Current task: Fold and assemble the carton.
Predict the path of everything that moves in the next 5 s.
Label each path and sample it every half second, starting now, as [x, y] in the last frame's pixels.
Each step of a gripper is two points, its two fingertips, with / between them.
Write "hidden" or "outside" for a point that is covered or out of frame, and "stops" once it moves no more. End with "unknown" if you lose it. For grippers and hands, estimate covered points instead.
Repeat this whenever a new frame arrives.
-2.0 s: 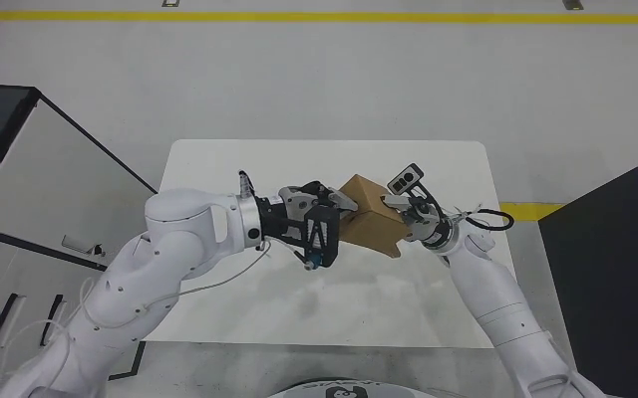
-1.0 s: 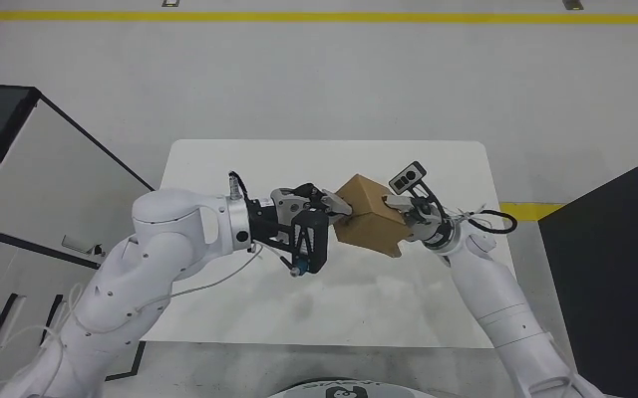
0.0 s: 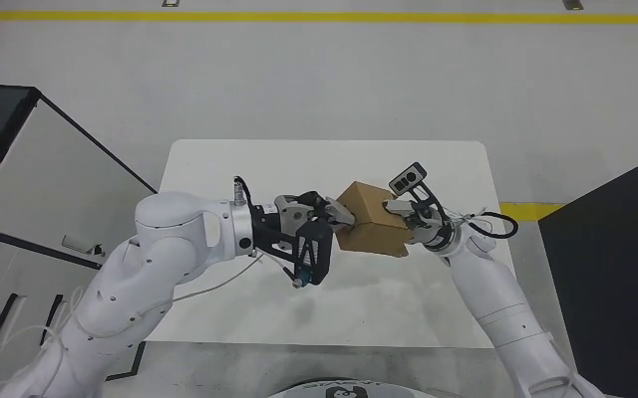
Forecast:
brown cardboard carton: [373, 219] [374, 219] [373, 219] [372, 219] [373, 220] [374, 220] [375, 219] [377, 219] [381, 220] [385, 220] [388, 219]
robot's left gripper: [354, 213]/[354, 214] [357, 213]/[357, 214] [361, 213]/[361, 214] [355, 203]/[355, 203] [352, 209]/[352, 210] [358, 215]/[358, 216] [362, 214]/[362, 215] [354, 201]/[354, 202] [342, 194]/[342, 194] [321, 180]/[321, 182] [286, 139]/[303, 223]
robot's right gripper: [379, 209]/[379, 210] [379, 209]/[379, 210] [379, 209]/[379, 210] [379, 209]/[379, 210] [379, 209]/[379, 210] [379, 209]/[379, 210] [379, 209]/[379, 210] [379, 209]/[379, 210] [383, 209]/[382, 209] [397, 213]/[396, 213] [394, 212]/[394, 212]

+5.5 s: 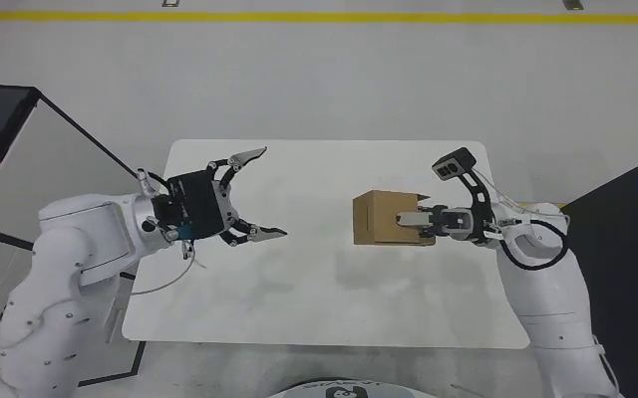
brown cardboard carton: [392, 218] [393, 210] [395, 199] [381, 188] [366, 177] [354, 176] [344, 190] [338, 201] [337, 205] [337, 208] [335, 210]
robot's left gripper: [260, 142]/[286, 236] [217, 135]/[249, 230] stops
robot's right gripper: [393, 221]/[393, 221] [393, 221]/[393, 221] [372, 213]/[372, 212] [362, 209]/[363, 208] [357, 192]/[358, 191] [352, 196]/[352, 195] [345, 219]/[345, 218] [339, 221]/[339, 220] [342, 225]/[342, 224] [338, 227]/[338, 226] [337, 229]/[337, 229]

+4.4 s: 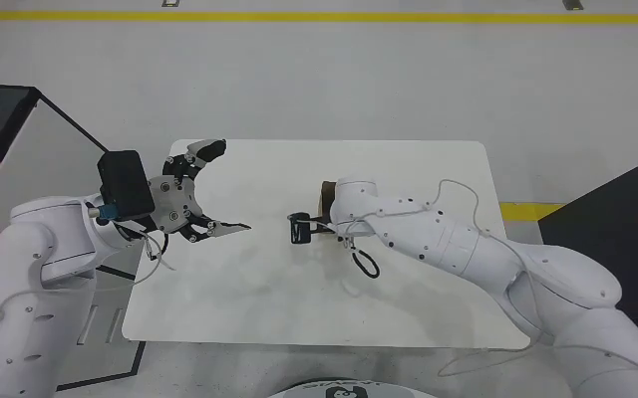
robot's left gripper: [218, 136]/[249, 231] [218, 136]/[250, 231] [218, 136]/[250, 231] [218, 136]/[249, 231] [218, 136]/[250, 231] [218, 136]/[250, 231] [218, 136]/[250, 231] [221, 138]/[251, 232] [248, 156]/[270, 234] [283, 199]/[289, 216] [297, 217]/[297, 217]
robot's right gripper: [338, 227]/[338, 226] [337, 229]/[337, 228] [336, 235]/[336, 224] [331, 239]/[331, 212] [324, 251]/[336, 193] [324, 250]/[338, 191] [337, 228]/[353, 197] [346, 216]/[357, 197] [370, 195]/[379, 188] [366, 192]/[371, 192] [369, 200]/[369, 200]

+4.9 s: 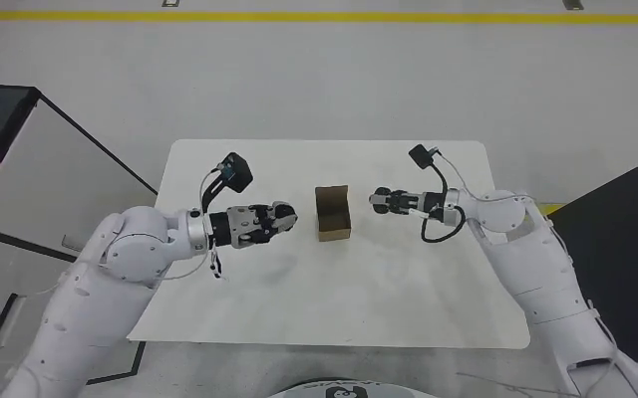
robot's left gripper: [297, 217]/[297, 218] [304, 221]/[304, 221] [309, 221]/[309, 221] [315, 211]/[315, 211] [317, 209]/[317, 209] [322, 206]/[322, 206] [321, 198]/[322, 198] [311, 204]/[311, 204] [324, 213]/[325, 212] stops
robot's right gripper: [369, 200]/[369, 200] [359, 210]/[360, 210] [355, 211]/[355, 211] [352, 209]/[352, 209] [346, 212]/[347, 212] [345, 215]/[345, 216] [343, 218]/[344, 218] [344, 212]/[345, 212] [338, 213]/[338, 213] stops

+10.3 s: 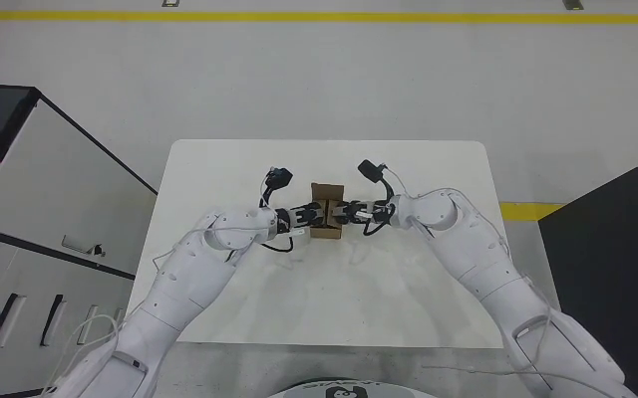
robot's left gripper: [324, 213]/[324, 213] [322, 210]/[323, 210] [321, 213]/[333, 213] [307, 228]/[335, 227] [310, 231]/[339, 231] [313, 236]/[342, 236] [308, 224]/[336, 220] [304, 213]/[331, 205] [292, 218]/[319, 208] [302, 214]/[326, 202] [306, 210]/[328, 197]
robot's right gripper: [333, 214]/[333, 214] [332, 211]/[332, 211] [341, 203]/[351, 215] [361, 184]/[362, 204] [361, 167]/[362, 191] [343, 158]/[345, 181] [339, 162]/[342, 188] [343, 170]/[343, 198] [350, 164]/[347, 191] [345, 169]/[341, 198] [345, 175]/[341, 204]

